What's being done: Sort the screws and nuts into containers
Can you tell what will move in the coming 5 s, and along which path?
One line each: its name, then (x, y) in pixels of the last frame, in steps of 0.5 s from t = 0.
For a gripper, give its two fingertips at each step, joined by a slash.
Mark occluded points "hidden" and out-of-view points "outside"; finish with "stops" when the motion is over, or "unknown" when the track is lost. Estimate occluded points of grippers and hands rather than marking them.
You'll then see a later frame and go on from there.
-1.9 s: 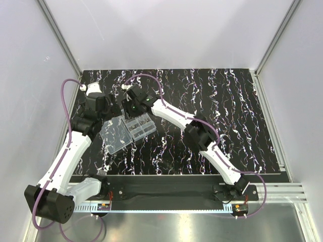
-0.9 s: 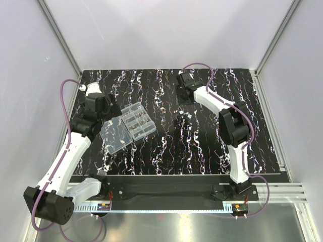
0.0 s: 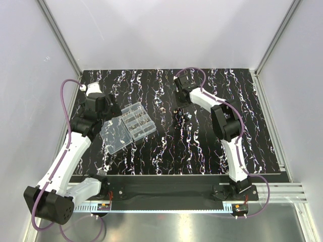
small metal screw: (178, 109) (172, 99) (161, 102) (150, 105) (146, 111) (146, 114) (146, 118) (144, 117) stops
robot's right gripper: (181, 107)/(181, 107) (170, 99)/(170, 99) (141, 105)/(141, 105) (145, 106)/(145, 106) (144, 111)/(144, 111) (144, 115)/(144, 115) (146, 119)/(147, 119) (143, 116)/(147, 115) (179, 104)/(185, 105) (182, 118)/(188, 119) (182, 122)/(186, 123)

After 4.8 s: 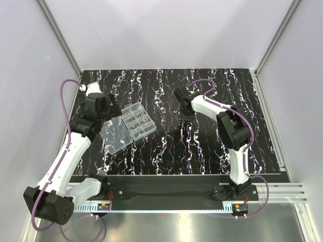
small metal screw: (184, 120) (166, 112) (148, 105) (139, 106) (140, 111) (140, 114) stops
robot's right gripper: (183, 122)/(187, 122) (184, 122)/(184, 122) (150, 102)/(150, 102) (138, 109)/(138, 109) (139, 110)/(139, 110) (136, 105)/(144, 104) (182, 103)/(191, 104) (185, 108)/(191, 108) (186, 110)/(190, 111) (185, 112)/(189, 113) (187, 113)/(187, 113)

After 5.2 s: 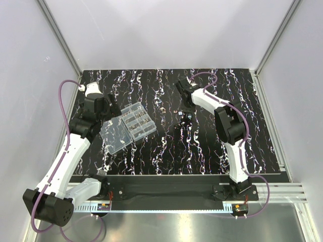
robot's right gripper: (187, 113)/(187, 113) (153, 107)/(153, 107) (142, 119)/(142, 119) (139, 130)/(139, 130) (135, 129)/(142, 127) (176, 111)/(184, 112) (185, 115)/(193, 116) (187, 115)/(192, 116) (189, 116)/(191, 116) (187, 113)/(188, 113) (140, 119)/(140, 119)

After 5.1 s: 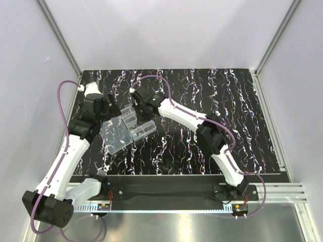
robot's right gripper: (140, 123)/(140, 123) (138, 129)/(139, 129) (137, 133)/(141, 132) (137, 125)/(145, 122) (175, 109)/(185, 108) (175, 112)/(183, 111) (177, 114)/(184, 113) (179, 113)/(182, 113) (175, 110)/(177, 110) (137, 119)/(140, 118) (136, 127)/(139, 126)

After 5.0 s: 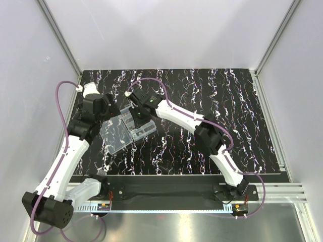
robot's right gripper: (136, 127)/(139, 126) (136, 133)/(139, 131) (137, 128)/(145, 124) (182, 112)/(190, 112) (181, 115)/(188, 116) (182, 117)/(185, 117) (182, 117)/(183, 117) (173, 113)/(173, 113) (145, 119)/(145, 119) (149, 125)/(150, 124) (146, 125)/(153, 123)

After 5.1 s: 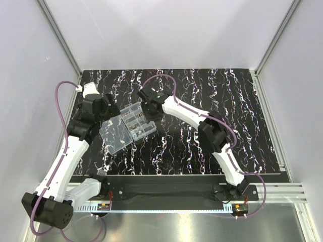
small dark nut: hidden (185, 114) (185, 114) (185, 114) (185, 114) hidden hidden hidden hidden hidden (150, 126)
robot's right gripper: (148, 122)/(155, 120) (185, 109)/(192, 111) (184, 110)/(190, 113) (184, 113)/(189, 117) (185, 115)/(190, 119) (187, 116)/(188, 117) (189, 116)/(189, 116) (153, 117)/(153, 117) (151, 123)/(151, 123) (147, 126)/(152, 125) (157, 104)/(165, 105)

